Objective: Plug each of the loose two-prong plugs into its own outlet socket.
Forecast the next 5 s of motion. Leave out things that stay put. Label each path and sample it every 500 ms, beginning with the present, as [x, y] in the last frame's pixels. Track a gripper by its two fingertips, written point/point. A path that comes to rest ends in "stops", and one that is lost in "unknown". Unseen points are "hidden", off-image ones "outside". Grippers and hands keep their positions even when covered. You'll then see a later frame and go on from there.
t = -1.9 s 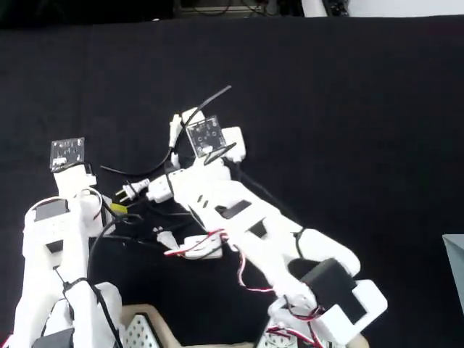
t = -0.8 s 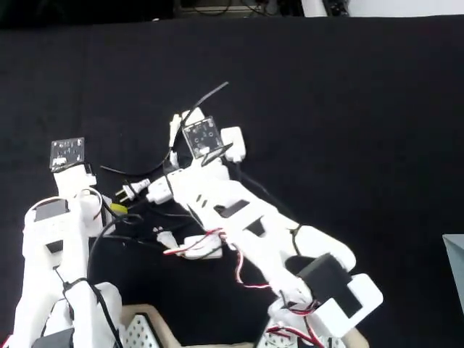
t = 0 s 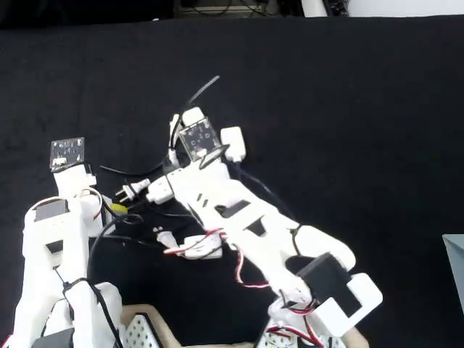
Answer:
white two-prong plug with black cord: [174, 161] [174, 164] [176, 168] [178, 176] [180, 179] [181, 181] [181, 183] [179, 182] [178, 182] [184, 193] [183, 191]
white outlet socket with black cord: [165, 188] [165, 189] [166, 191] [167, 194] [166, 194] [167, 196] [167, 196] [163, 193] [161, 194] [171, 208] [170, 206]
right gripper: [166, 160]/[178, 156] [167, 163]/[179, 158] [168, 167]/[181, 162] [171, 175]/[183, 169] [174, 178]/[186, 173] [176, 183]/[188, 177] [177, 185]/[188, 179] [175, 184]/[186, 177] [173, 185]/[185, 178] [180, 196]/[191, 188] [178, 194]/[189, 186]

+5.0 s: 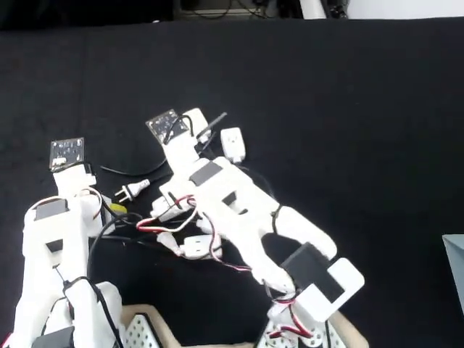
white two-prong plug with black cord: [183, 191] [202, 161] [222, 131] [257, 90] [256, 69] [251, 88] stops
white outlet socket with black cord: [170, 206] [190, 175] [210, 143] [243, 101] [243, 78] [239, 101] stops
white outlet socket with black cord: [202, 246] [202, 246] [202, 246] [202, 246] [202, 246] [202, 246] [202, 246] [202, 246] [202, 246] [202, 248] [204, 257]
right gripper: [178, 194]/[189, 186] [197, 164]/[209, 157] [217, 134]/[229, 129] [250, 92]/[263, 89] [249, 71]/[262, 69] [244, 89]/[265, 87] [230, 109]/[255, 104] [212, 163]/[236, 154] [196, 216]/[218, 204] [201, 233]/[221, 218] [204, 231]/[218, 215]

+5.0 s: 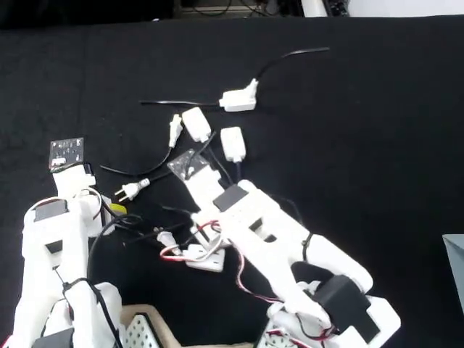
white two-prong plug with black cord: [221, 207] [221, 207] [221, 207] [221, 207] [221, 207] [221, 207] [220, 203] [217, 191] [215, 190] [210, 191] [210, 199]
white outlet socket with black cord: [212, 223] [181, 183] [199, 201] [190, 194] [189, 184] [188, 180] stops
right gripper: [204, 231]/[218, 215] [178, 194]/[193, 177] [191, 210]/[202, 191] [191, 207]/[202, 187] [189, 197]/[207, 177] [213, 212]/[232, 196] [216, 213]/[230, 197] [212, 201]/[225, 187] [208, 202]/[221, 187] [204, 202]/[218, 187] [204, 205]/[218, 190]

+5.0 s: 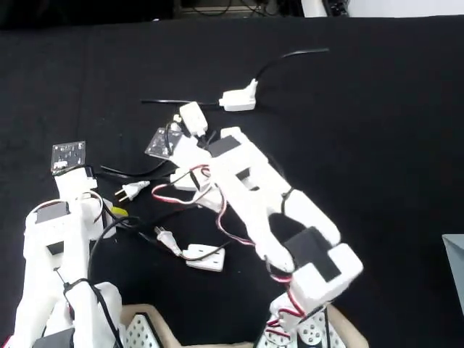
white two-prong plug with black cord: [210, 199] [210, 204] [206, 205] [204, 201] [202, 196] [201, 191] [193, 200] [194, 207] [188, 196] [210, 174] [215, 165]
left gripper: [90, 217]/[128, 214] [90, 217]/[128, 214] [90, 217]/[128, 214] [90, 217]/[128, 214] [90, 217]/[128, 214] [90, 217]/[128, 214] [90, 217]/[128, 214] [90, 217]/[128, 214] [90, 217]/[128, 214] [86, 197]/[124, 190] [82, 174]/[110, 166]
right gripper: [204, 205]/[218, 190] [204, 211]/[217, 196] [203, 211]/[211, 198] [201, 208]/[209, 195] [199, 204]/[207, 191] [197, 199]/[206, 187] [187, 208]/[197, 194] [189, 212]/[197, 201] [183, 200]/[193, 190] [204, 176]/[216, 169] [207, 168]/[222, 161]

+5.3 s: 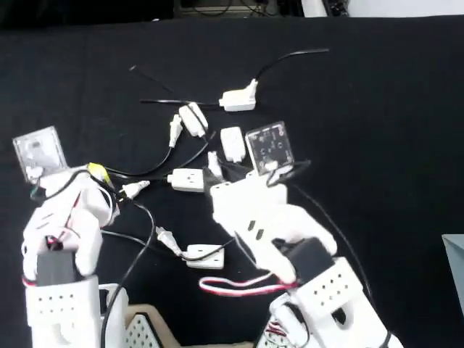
white two-prong plug with black cord: [214, 165] [195, 193] [181, 216] [187, 221] [192, 225] [195, 223] [197, 222] [219, 200] [240, 185] [246, 183] [247, 183]
left gripper: [80, 170]/[92, 164] [121, 174]/[130, 171] [157, 178]/[162, 178] [167, 185]/[171, 186] [173, 191]/[178, 192] [178, 189]/[183, 191] [180, 187]/[185, 189] [137, 169]/[143, 170] [116, 175]/[123, 176] [136, 184]/[152, 188] [153, 181]/[171, 189]
right gripper: [206, 167]/[220, 160] [188, 197]/[199, 186] [175, 222]/[184, 208] [181, 225]/[189, 211] [186, 228]/[193, 213] [188, 227]/[197, 212] [190, 224]/[200, 211] [210, 199]/[224, 192] [229, 184]/[246, 179] [235, 181]/[253, 176] [236, 181]/[254, 177]

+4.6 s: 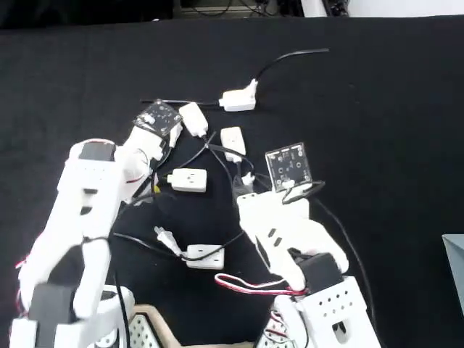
white two-prong plug with black cord: [247, 183] [247, 183] [247, 184] [247, 184] [247, 184] [247, 184] [247, 184] [247, 184] [243, 183] [218, 178] [182, 176]
white outlet socket with black cord: [188, 180] [187, 180] [186, 179] [183, 178] [177, 191] [173, 200] stops
left gripper: [141, 185]/[159, 191] [156, 180]/[174, 189] [172, 174]/[189, 187] [181, 171]/[191, 184] [173, 184]/[187, 202] [164, 192]/[182, 210] [156, 191]/[174, 202] [153, 191]/[172, 199] [140, 197]/[159, 203] [110, 207]/[130, 208] [100, 213]/[118, 212]
right gripper: [236, 181]/[254, 176] [236, 181]/[254, 177] [236, 182]/[254, 177] [236, 182]/[254, 178] [236, 182]/[254, 178] [236, 182]/[254, 178] [236, 183]/[254, 178] [236, 183]/[254, 178] [233, 183]/[250, 177] [209, 181]/[224, 174] [175, 180]/[188, 171]

